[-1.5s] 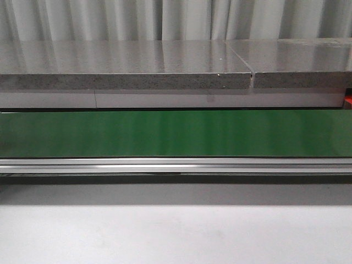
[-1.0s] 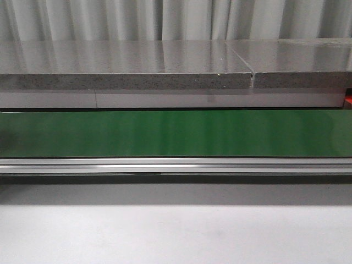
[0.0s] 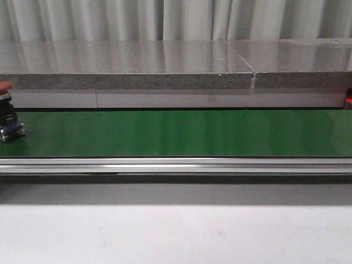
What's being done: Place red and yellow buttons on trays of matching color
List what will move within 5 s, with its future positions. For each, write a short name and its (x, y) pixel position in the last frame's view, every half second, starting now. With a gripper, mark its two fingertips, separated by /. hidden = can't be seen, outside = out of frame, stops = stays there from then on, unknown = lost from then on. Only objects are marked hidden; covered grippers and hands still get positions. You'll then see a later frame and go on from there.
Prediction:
red mushroom button with yellow tab: (4, 112) (23, 112) (41, 111) (60, 111) (82, 111) (103, 111) (124, 111) (144, 111) (165, 111) (184, 111) (202, 111)

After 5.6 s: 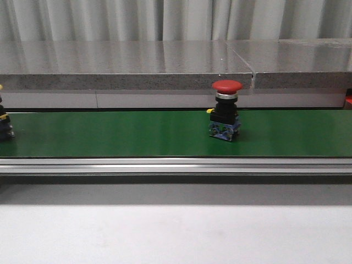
red mushroom button with yellow tab: (225, 111) (246, 111) (268, 110) (290, 110) (311, 110) (332, 109) (343, 86) hidden hidden hidden hidden
yellow mushroom button: (1, 114) (13, 113) (34, 113) (54, 113) (73, 112) (93, 112) (113, 112) (133, 112) (153, 112) (173, 112) (193, 112)
robot's right gripper: outside outside outside outside (336, 60)/outside (307, 104)/(339, 106) (335, 61)/outside outside outside outside outside

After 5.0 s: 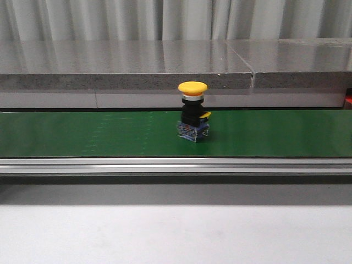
yellow mushroom button: (193, 112) (211, 112) (232, 111) (254, 111) (277, 111) (299, 111) (313, 88) hidden hidden hidden hidden
robot's right gripper: outside outside outside (330, 60)/outside (297, 80)/(325, 79) (281, 99)/(305, 96) (295, 77)/(311, 77) outside outside outside outside

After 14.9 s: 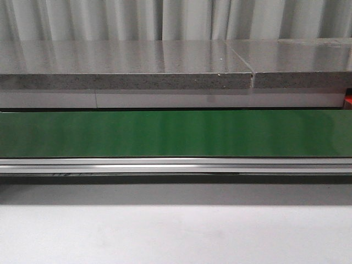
red mushroom button: hidden hidden (3, 115) (21, 114) (42, 114) (64, 114) (84, 114) (106, 114) (126, 113) (146, 113) (167, 113)

